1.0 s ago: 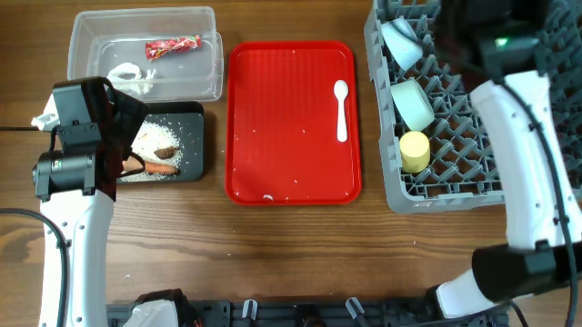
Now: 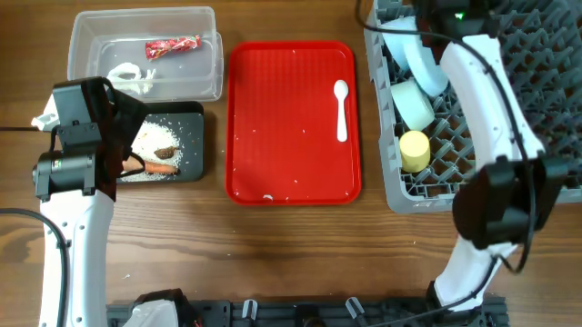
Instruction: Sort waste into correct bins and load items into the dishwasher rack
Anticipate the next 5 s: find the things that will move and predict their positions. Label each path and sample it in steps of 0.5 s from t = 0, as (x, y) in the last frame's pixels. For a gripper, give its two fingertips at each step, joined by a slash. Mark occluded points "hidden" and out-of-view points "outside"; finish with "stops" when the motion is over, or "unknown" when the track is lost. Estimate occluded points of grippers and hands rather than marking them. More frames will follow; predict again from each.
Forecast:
white plastic spoon: (341, 109) (341, 109) (341, 109) (340, 109) (351, 106) (427, 89) (483, 78) (457, 92) stops
robot's right gripper: (444, 1)/outside (323, 66)/(352, 61) (335, 96)/(353, 98) (333, 87)/(346, 88) (331, 91)/(333, 92) (516, 4)/(518, 4) (466, 49)/(485, 43) (493, 17)/outside (501, 45)/outside (403, 162)/(455, 148) (397, 174)/(447, 161)

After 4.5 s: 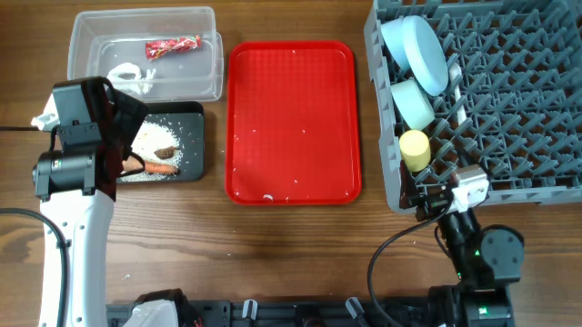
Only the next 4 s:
robot's left gripper: (106, 149)/(129, 104) (106, 149)/(129, 104) (106, 149)/(129, 104) (92, 118)/(137, 88) (136, 167)/(182, 161) (146, 175)/(191, 171) stops
robot's right gripper: (403, 162)/(455, 148) (397, 174)/(447, 161) stops

